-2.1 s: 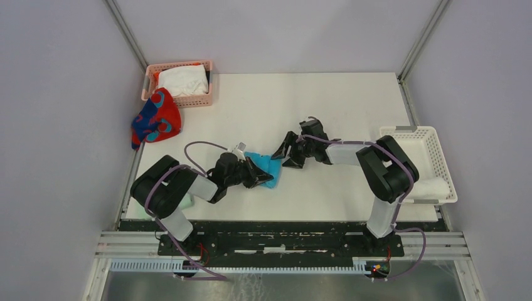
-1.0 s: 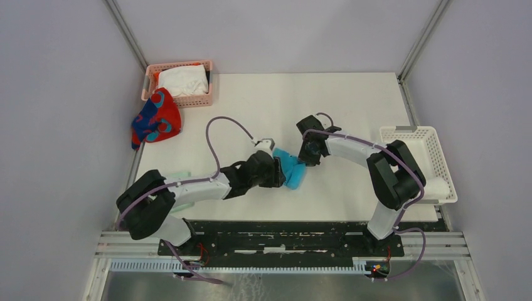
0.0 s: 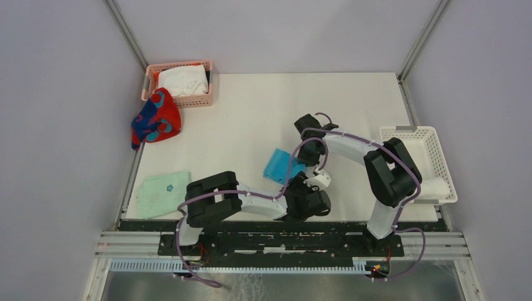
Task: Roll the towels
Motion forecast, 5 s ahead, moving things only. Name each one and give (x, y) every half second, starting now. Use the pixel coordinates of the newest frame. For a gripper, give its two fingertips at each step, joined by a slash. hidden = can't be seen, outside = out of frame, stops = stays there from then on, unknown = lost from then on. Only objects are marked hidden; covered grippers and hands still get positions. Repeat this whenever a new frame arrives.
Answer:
robot's left gripper: (292, 179)/(301, 186) (288, 178)/(291, 180) (284, 173)/(286, 173) (286, 175)/(288, 175) (280, 178)/(288, 177) (290, 173)/(304, 179) (289, 178)/(293, 181) (275, 174)/(278, 174) (276, 175)/(278, 174) (271, 179)/(278, 176) (280, 173)/(295, 177)
robot's right gripper: (300, 164)/(304, 165) (293, 160)/(304, 164) (286, 154)/(299, 161) (285, 152)/(295, 159) (292, 158)/(296, 160) (295, 161)/(299, 163) (295, 161)/(299, 163) (288, 152)/(300, 158) (278, 153)/(290, 161) (281, 158)/(286, 161) (289, 161)/(294, 163)

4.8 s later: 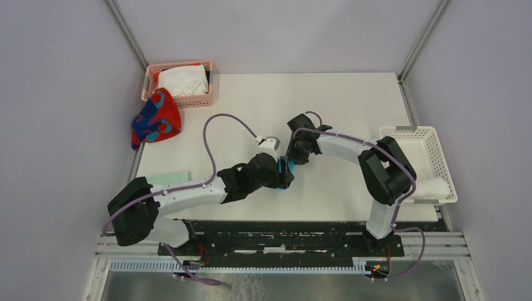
blue towel: (283, 172) (282, 171) hidden (280, 166) (280, 167) (279, 170) (295, 167) (352, 143) (389, 155) (402, 170) (402, 175)
robot's left gripper: (278, 174)/(293, 176) (283, 174)/(298, 181) (280, 176)/(287, 179) (274, 173)/(279, 173) (277, 174)/(282, 174) (275, 175)/(285, 174) (254, 167)/(267, 165) (219, 142)/(237, 141) (216, 146)/(234, 146) stops
robot's right gripper: (287, 160)/(292, 162) (290, 162)/(295, 163) (287, 160)/(295, 163) (278, 154)/(292, 159) (273, 163)/(286, 169) (272, 165)/(281, 166) (284, 165)/(292, 165) (353, 124)/(360, 128) (406, 150)/(410, 157) (404, 169)/(407, 176) (404, 173)/(407, 179)

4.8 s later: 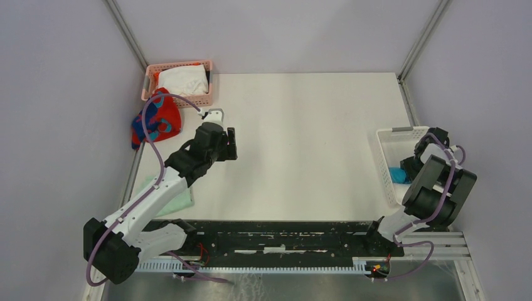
robot's left gripper: (217, 147)/(235, 147) (217, 147)/(235, 147) (217, 147)/(235, 147) (216, 147)/(235, 147) (213, 147)/(232, 147) (212, 147)/(231, 146) (212, 147)/(231, 147) (212, 147)/(231, 147) (211, 147)/(230, 146) (209, 146)/(229, 145) (202, 144)/(225, 142)
robot's right gripper: (404, 173)/(406, 180) (404, 170)/(408, 181) (405, 169)/(411, 184) (409, 165)/(418, 184) (403, 143)/(410, 158) (392, 153)/(399, 164) (397, 159)/(405, 172) (396, 163)/(406, 176) (394, 155)/(406, 170) (392, 137)/(407, 153) (373, 123)/(389, 136)

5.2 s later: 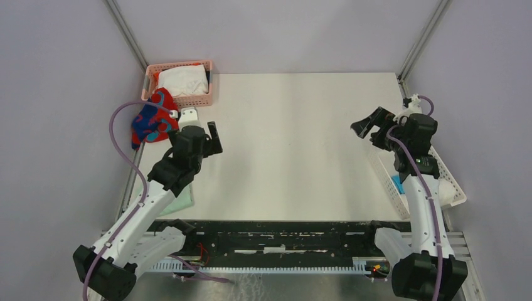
red and blue patterned towel: (156, 119) (156, 119) (157, 121) (198, 125) (246, 134) (294, 146) (290, 142) (278, 131) (266, 120) (255, 116) (250, 117)
robot's left gripper: (190, 142)/(215, 138) (165, 145)/(186, 134) (161, 123)/(174, 112) (189, 118)/(189, 117) (265, 135)/(279, 134) (240, 137)/(253, 132) (253, 139)/(262, 134) (265, 136)/(265, 135) (252, 89)/(252, 89) (236, 57)/(236, 57) (270, 83)/(270, 83)
robot's right gripper: (353, 125)/(370, 133) (330, 138)/(347, 140) (321, 144)/(339, 142) (321, 144)/(340, 142) (317, 148)/(334, 147) (307, 158)/(325, 156) (307, 157)/(324, 155) (306, 158)/(323, 155) (307, 152)/(325, 149) (307, 147)/(325, 144) (299, 149)/(317, 145)

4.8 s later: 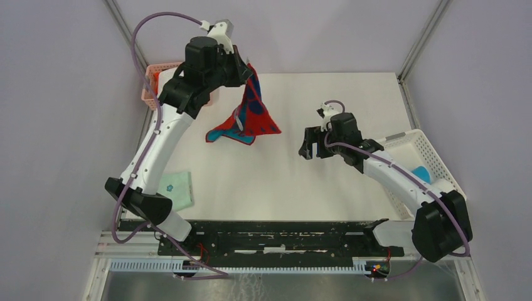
red and blue patterned towel: (247, 114) (257, 125) (267, 135) (274, 142) (274, 142) (274, 143) (271, 144) (270, 144) (274, 141) (274, 125) (268, 132)
robot's left gripper: (253, 72)/(253, 72) (307, 114)/(312, 115) (250, 130)/(264, 129) (209, 155)/(220, 150) (216, 148)/(226, 145) (222, 148)/(223, 148) (213, 147)/(213, 147) (213, 148)/(213, 148) (212, 145)/(212, 145) (200, 98)/(200, 98) (179, 110)/(179, 110)
robot's right gripper: (300, 151)/(317, 148) (312, 148)/(331, 145) (315, 157)/(335, 155) (313, 154)/(334, 151) (314, 152)/(335, 149) (315, 147)/(336, 144) (323, 137)/(342, 131) (319, 140)/(328, 133) (323, 139)/(323, 139) (344, 106)/(344, 106) (352, 129)/(352, 129)

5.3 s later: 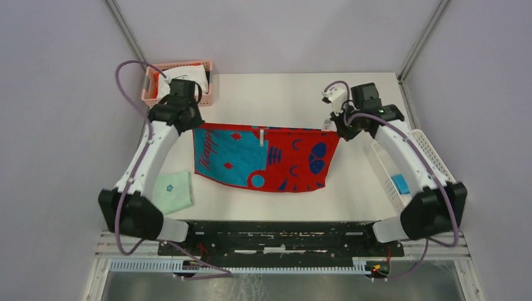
red and blue patterned towel: (265, 157) (269, 152) (267, 155) (267, 159) (272, 158) (277, 158) (281, 157) (286, 157) (291, 157) (295, 156) (300, 156)
robot's left gripper: (195, 123)/(195, 123) (215, 121)/(215, 121) (205, 128)/(205, 128) (202, 152)/(202, 152) (200, 158)/(205, 156) (195, 150)/(206, 147) (211, 150)/(217, 148) (208, 160)/(218, 157) (192, 159)/(209, 154) stops
robot's right gripper: (339, 133)/(339, 133) (338, 132)/(338, 132) (328, 142)/(328, 142) (331, 165)/(331, 165) (329, 181)/(334, 175) (320, 169)/(327, 164) (322, 162)/(326, 161) (327, 149)/(333, 149) (324, 157)/(334, 158) (321, 161)/(328, 162) (342, 157)/(342, 157)

